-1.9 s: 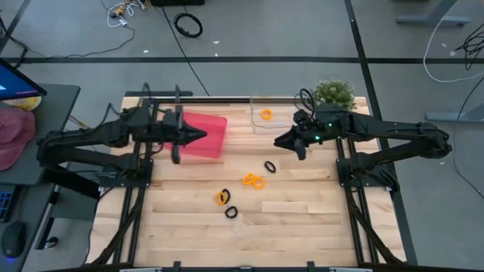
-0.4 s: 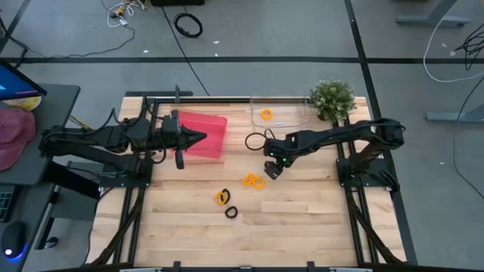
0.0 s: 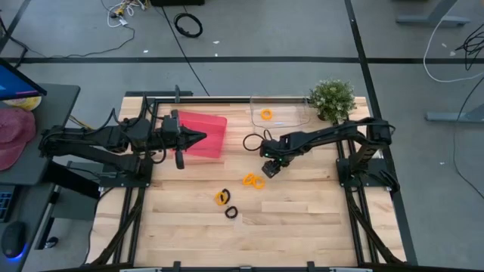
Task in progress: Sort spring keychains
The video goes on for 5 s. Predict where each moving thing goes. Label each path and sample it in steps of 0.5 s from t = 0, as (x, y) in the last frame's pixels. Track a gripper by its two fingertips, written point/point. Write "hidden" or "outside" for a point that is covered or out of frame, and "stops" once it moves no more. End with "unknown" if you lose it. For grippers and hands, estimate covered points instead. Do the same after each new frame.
black spring keychain: hidden hidden hidden hidden (268, 156) (261, 142) (254, 125) (255, 117) (253, 115) (249, 114) (246, 115)
robot's left gripper: (207, 135)/(207, 135) (207, 135)/(207, 135) (207, 135)/(207, 135) (207, 135)/(207, 135) (207, 135)/(207, 135) (207, 135)/(207, 135) (206, 128)/(206, 128) (212, 126)/(213, 128) (227, 116)/(229, 124) (236, 116)/(236, 126) (240, 118)/(241, 127)
robot's right gripper: (273, 168)/(280, 163) (273, 168)/(279, 163) (276, 166)/(277, 165) (277, 167)/(277, 167) (274, 161)/(274, 161) (265, 140)/(265, 140) (256, 122)/(256, 122) (257, 117)/(257, 117) (260, 110)/(260, 110) (252, 114)/(252, 114) (243, 116)/(243, 116)

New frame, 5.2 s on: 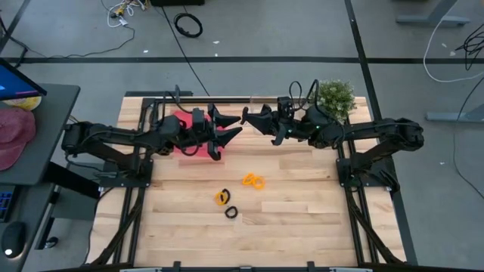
black spring keychain: (244, 116) (244, 115) (245, 115) (242, 117) (227, 121) (202, 124) (189, 117) (184, 117) hidden hidden hidden
robot's left gripper: (241, 118)/(242, 128) (241, 122)/(242, 127) (241, 123)/(241, 124) (240, 122)/(240, 122) (221, 113)/(221, 113) (198, 117)/(198, 117) (185, 112)/(185, 112) (185, 109)/(185, 109) (189, 124)/(189, 124) (189, 139)/(189, 139) (188, 141)/(188, 141)
robot's right gripper: (243, 116)/(243, 116) (243, 116)/(243, 116) (243, 116)/(243, 116) (244, 122)/(242, 118) (244, 138)/(242, 132) (244, 147)/(243, 142) stops

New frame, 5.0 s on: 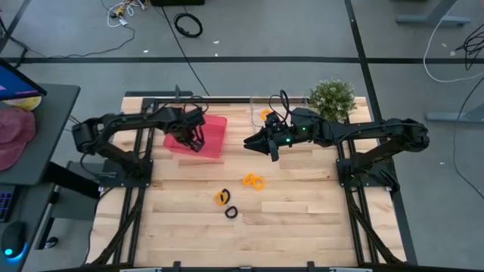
robot's left gripper: (188, 142)/(188, 142) (184, 137)/(184, 137) (186, 134)/(186, 134) (186, 139)/(186, 139) (190, 139)/(190, 139) (192, 137)/(192, 137) (194, 140)/(194, 140) (191, 138)/(195, 141) (190, 133)/(197, 138) (204, 126)/(207, 131) (205, 122)/(206, 129)

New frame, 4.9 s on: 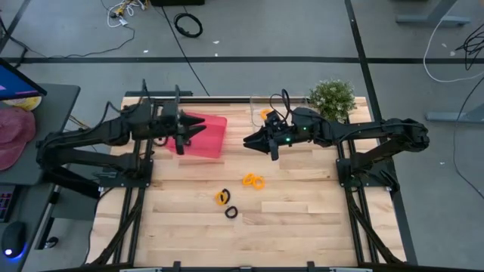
robot's right gripper: (244, 145)/(243, 140) (244, 142)/(242, 137) (258, 146)/(256, 141) (278, 156)/(277, 150) (274, 159)/(272, 151) (269, 173)/(267, 165) (266, 179)/(264, 172) (266, 179)/(263, 172) (262, 180)/(260, 172) (263, 183)/(260, 176) (262, 181)/(261, 177)

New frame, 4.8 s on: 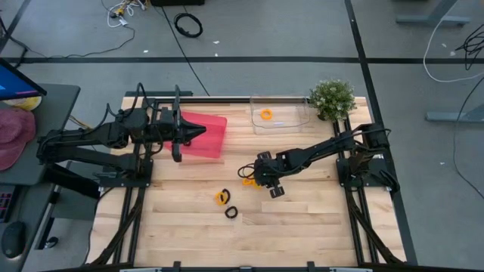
orange spring keychain: (259, 183) (259, 183) (258, 183) (258, 181) (259, 174) (261, 173) (260, 166) (260, 156) (270, 135) (286, 108) (299, 85)
robot's right gripper: (263, 182)/(261, 176) (262, 181)/(261, 178) (263, 180)/(263, 180) (262, 179)/(262, 179) (261, 177)/(261, 177) (264, 173)/(264, 173) (266, 160)/(266, 160) (265, 155)/(265, 155) (273, 121)/(273, 121) (300, 87)/(300, 87) (302, 78)/(302, 78)

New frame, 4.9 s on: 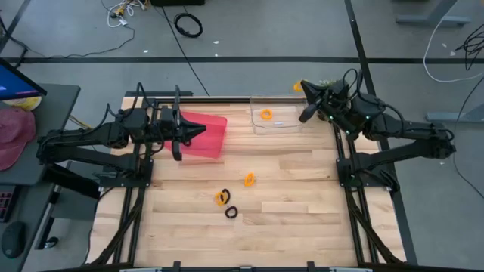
orange spring keychain: (299, 85) hidden hidden hidden hidden (282, 114) (275, 119) (270, 122) (268, 123) stops
robot's right gripper: (302, 81)/(302, 81) (297, 68)/(297, 68) (289, 86)/(289, 86) (289, 101)/(289, 101) (284, 109)/(284, 109) (281, 115)/(281, 115) (276, 114)/(276, 114) (263, 121)/(263, 121) (264, 120)/(264, 120) (270, 128)/(270, 128) (265, 126)/(266, 126)

